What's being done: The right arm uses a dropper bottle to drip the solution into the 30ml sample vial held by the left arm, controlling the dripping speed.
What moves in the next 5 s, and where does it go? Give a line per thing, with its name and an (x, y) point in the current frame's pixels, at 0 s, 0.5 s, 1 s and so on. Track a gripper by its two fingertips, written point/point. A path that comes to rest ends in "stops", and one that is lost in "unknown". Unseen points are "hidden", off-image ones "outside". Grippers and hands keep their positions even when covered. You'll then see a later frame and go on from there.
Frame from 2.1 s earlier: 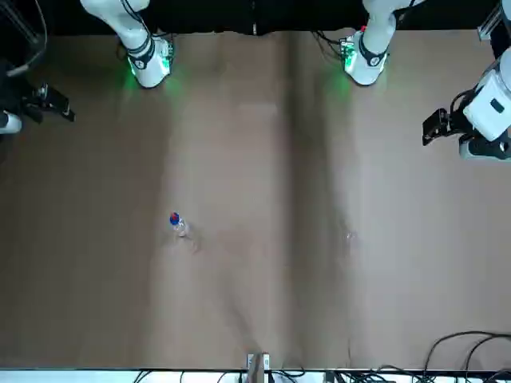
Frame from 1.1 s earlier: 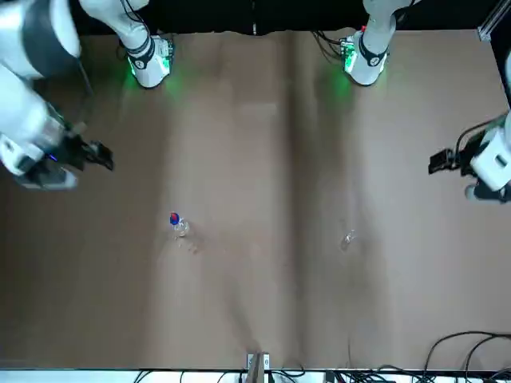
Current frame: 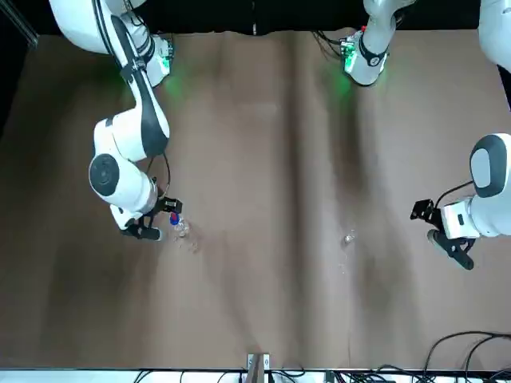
right gripper: (411, 216)/(428, 235) (402, 219)/(415, 247) (386, 227)/(394, 259) (365, 231)/(370, 262) (354, 226)/(356, 258) (351, 223)/(353, 254) (347, 223)/(348, 253) (346, 224)/(347, 250) (346, 226)/(345, 247) (346, 228)/(345, 245) (345, 231)/(345, 243)

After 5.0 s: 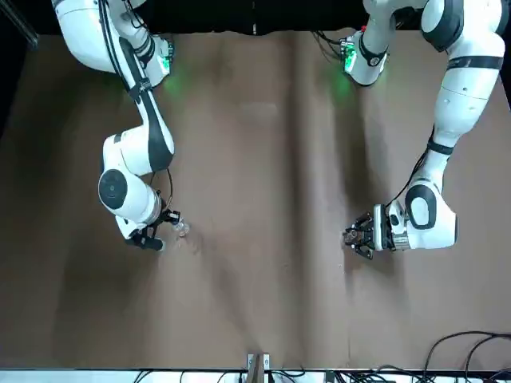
glass dropper with red bulb: (176, 221) (176, 221) (174, 218) (170, 211) (167, 207) (168, 201) (176, 194) (185, 188) (197, 185) (212, 187) (227, 188)
clear glass sample vial: (349, 238) (349, 238) (349, 238) (345, 237) (327, 232) (310, 227) (293, 223) (275, 218) (265, 216) (260, 215) (256, 215)
left gripper: (179, 216)/(176, 221) (179, 216)/(176, 221) (176, 214)/(173, 218) (171, 207)/(169, 211) (168, 203)/(166, 207) (168, 198)/(166, 202) (176, 191)/(174, 196) (183, 184)/(181, 189) (194, 182)/(192, 187) (209, 183)/(207, 188) (224, 185)/(222, 189)
right gripper: (345, 231)/(345, 243) (345, 231)/(345, 243) (345, 232)/(345, 243) (341, 232)/(341, 243) (323, 226)/(323, 237) (306, 221)/(305, 233) (289, 217)/(288, 229) (273, 213)/(271, 225) (263, 211)/(261, 223) (258, 211)/(257, 223) (253, 210)/(252, 222)

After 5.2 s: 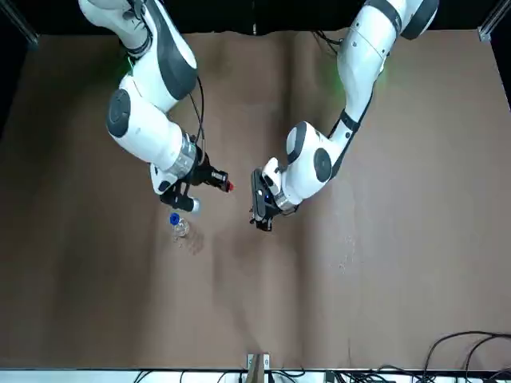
glass dropper with red bulb: (233, 189) (238, 193) (242, 197) (244, 200) (246, 202) (246, 202) (245, 203) (244, 202) (240, 198) (233, 194) (201, 203)
clear glass sample vial: (254, 215) (254, 215) (254, 215) (254, 215) (254, 215) (254, 215) (254, 215) (254, 215) (254, 215) (256, 217) (270, 230)
left gripper: (230, 185)/(228, 190) (235, 189)/(233, 193) (239, 192)/(237, 197) (242, 194)/(239, 199) (243, 196)/(241, 201) (243, 197)/(240, 201) (242, 197)/(240, 202) (241, 196)/(238, 201) (237, 192)/(235, 197) (231, 190)/(229, 195) (198, 199)/(196, 204)
right gripper: (252, 210)/(251, 222) (252, 210)/(251, 222) (252, 210)/(251, 222) (252, 210)/(251, 222) (252, 210)/(251, 222) (252, 210)/(251, 222) (252, 210)/(251, 222) (252, 210)/(251, 222) (252, 210)/(251, 222) (254, 212)/(253, 224) (268, 226)/(267, 237)

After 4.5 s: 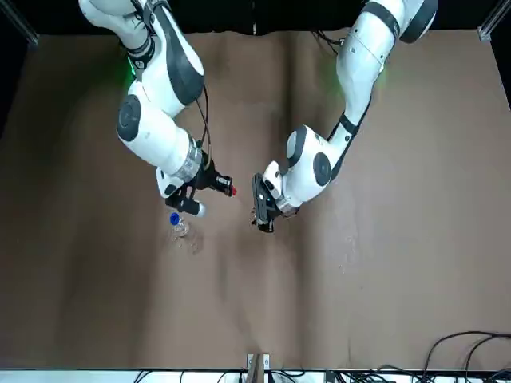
glass dropper with red bulb: (236, 194) (203, 203) (178, 210) (168, 212) (167, 211) (168, 211) (171, 215) (173, 217) (174, 218) stops
clear glass sample vial: (255, 216) (269, 229) (299, 236) (325, 239) (347, 239) (356, 238) stops
left gripper: (233, 189)/(231, 195) (200, 198)/(198, 204) (176, 205)/(173, 210) (166, 207)/(163, 213) (166, 207)/(163, 212) (167, 207)/(164, 212) (170, 210)/(168, 215) (171, 213)/(169, 217) (173, 213)/(170, 218) stops
right gripper: (253, 211)/(252, 223) (267, 225)/(266, 236) (296, 232)/(295, 244) (321, 234)/(321, 246) (343, 234)/(343, 245) (353, 233)/(352, 244) (353, 231)/(353, 246) (355, 227)/(355, 253) (368, 224)/(371, 256) (384, 222)/(395, 255) (395, 220)/(416, 245)

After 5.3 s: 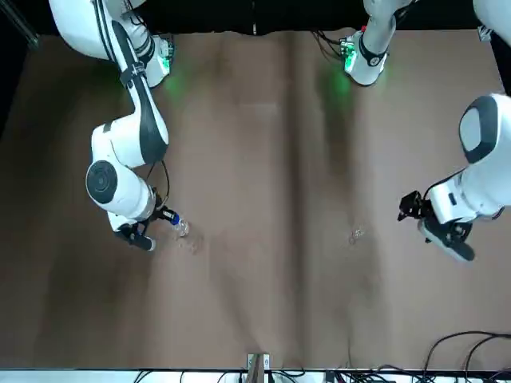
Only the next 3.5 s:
left gripper: (176, 215)/(173, 220) (173, 211)/(172, 217) (147, 175)/(146, 181) (128, 145)/(128, 151) (115, 129)/(116, 136) (102, 126)/(101, 133) (99, 124)/(98, 131) (97, 123)/(97, 129)
right gripper: (398, 219)/(423, 238) (416, 191)/(422, 191) (422, 174)/(425, 177) (430, 164)/(431, 170) (438, 166)/(440, 172) (441, 153)/(443, 159) stops

